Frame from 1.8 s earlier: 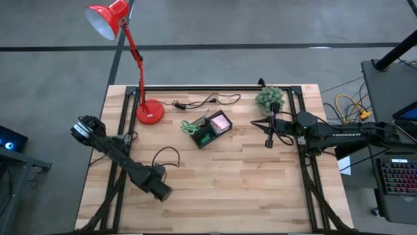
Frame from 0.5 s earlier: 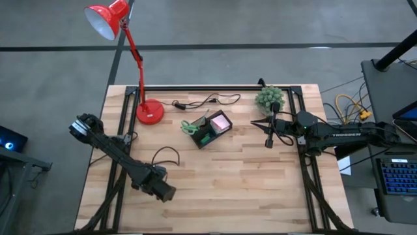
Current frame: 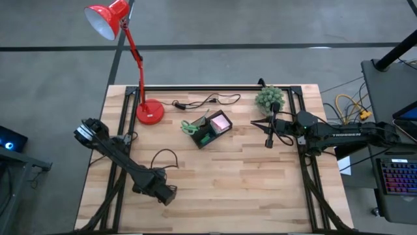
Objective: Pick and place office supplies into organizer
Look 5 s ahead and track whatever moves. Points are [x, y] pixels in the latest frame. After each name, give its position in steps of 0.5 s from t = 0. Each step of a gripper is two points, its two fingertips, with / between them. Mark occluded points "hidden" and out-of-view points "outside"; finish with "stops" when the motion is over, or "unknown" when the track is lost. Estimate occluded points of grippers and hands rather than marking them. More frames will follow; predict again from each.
robot's left gripper: [157, 195]/[165, 197] [156, 196]/[164, 198] [156, 196]/[161, 198] [159, 193]/[159, 194] [193, 167]/[193, 167] [208, 139]/[208, 139] stops

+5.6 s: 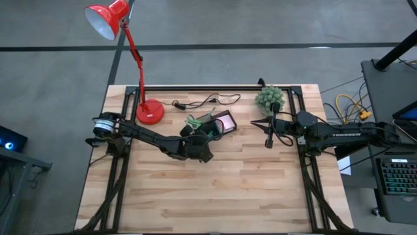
robot's left gripper: [206, 135]/[210, 140] [209, 134]/[213, 139] [207, 130]/[212, 135] [206, 131]/[210, 135] [205, 131]/[210, 137] [210, 132]/[216, 139] [223, 144]/[224, 146] [207, 135]/[207, 135] [181, 130]/[181, 130] [171, 130]/[171, 130] [167, 133]/[167, 133]

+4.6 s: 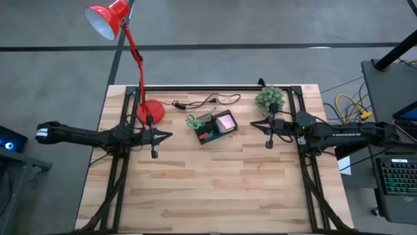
robot's right gripper: [250, 123]/[250, 123] [250, 124]/[250, 124] [254, 127]/[254, 127] [261, 130]/[261, 130] [264, 134]/[264, 134] stops

